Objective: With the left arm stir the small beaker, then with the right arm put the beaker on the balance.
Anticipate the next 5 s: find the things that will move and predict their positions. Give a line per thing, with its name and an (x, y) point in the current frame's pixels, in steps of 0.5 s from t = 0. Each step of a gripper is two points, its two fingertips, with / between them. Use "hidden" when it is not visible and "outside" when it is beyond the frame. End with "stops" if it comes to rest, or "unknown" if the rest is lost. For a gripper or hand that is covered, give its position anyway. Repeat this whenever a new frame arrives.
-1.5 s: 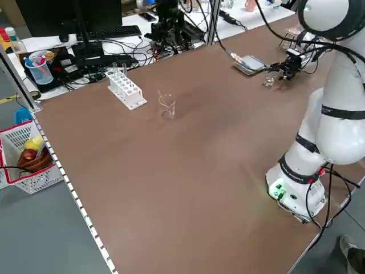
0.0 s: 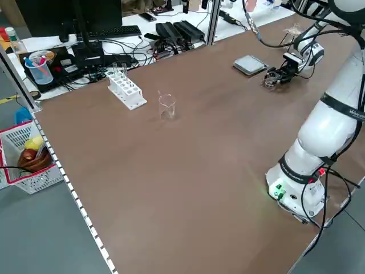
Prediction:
small glass beaker: (269, 81) (267, 73) (265, 65) (262, 60) (259, 59) (255, 58) (253, 57) stops
robot's left gripper: (204, 6)/(187, 9) (204, 7)/(187, 12) (205, 5)/(189, 10) (204, 8)/(188, 14) (203, 8)/(187, 14) (203, 7)/(186, 12) (205, 1)/(188, 6) outside/(188, 4) outside/(189, 4) outside/(189, 2) outside/(190, 2)
robot's right gripper: (266, 77)/(274, 83) (265, 77)/(271, 81) (263, 65)/(269, 69) (259, 49)/(264, 53) (253, 50)/(257, 54) (250, 52)/(254, 57) (249, 54)/(253, 58) (249, 51)/(255, 59) (249, 51)/(255, 59) (251, 49)/(257, 56) (256, 39)/(262, 46)

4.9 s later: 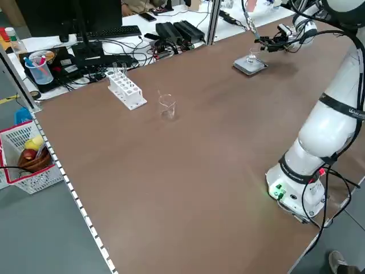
robot's right gripper: (255, 41)/(261, 48) (261, 29)/(266, 36) (270, 20)/(274, 30) (272, 12)/(276, 19) (275, 8)/(277, 11) (282, 1)/outside outside outside outside outside outside

